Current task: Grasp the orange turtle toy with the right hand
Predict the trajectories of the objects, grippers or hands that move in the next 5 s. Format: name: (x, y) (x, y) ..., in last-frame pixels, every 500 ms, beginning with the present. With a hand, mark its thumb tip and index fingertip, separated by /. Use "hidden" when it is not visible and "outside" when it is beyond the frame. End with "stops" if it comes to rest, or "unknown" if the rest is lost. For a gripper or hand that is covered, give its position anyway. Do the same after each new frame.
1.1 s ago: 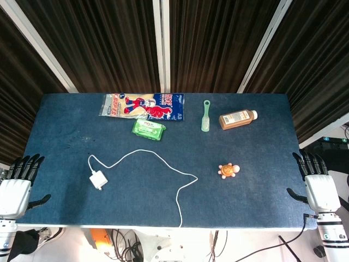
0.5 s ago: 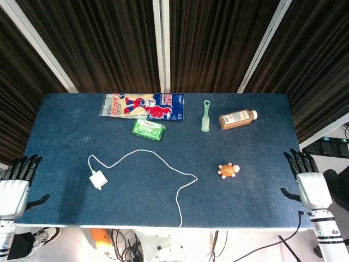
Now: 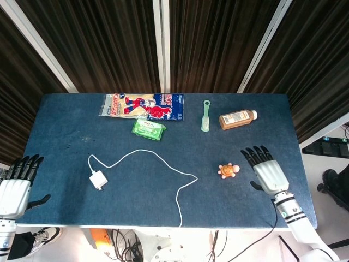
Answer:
right robot hand: (251, 182)/(241, 151) (233, 176)/(223, 153) (229, 175)/(224, 163) (228, 174)/(224, 163) (230, 176)/(223, 159) (229, 177)/(221, 158) (227, 174)/(225, 167) (229, 174)/(224, 160) (232, 174)/(224, 156) (230, 173)/(228, 167) (231, 173)/(228, 161)

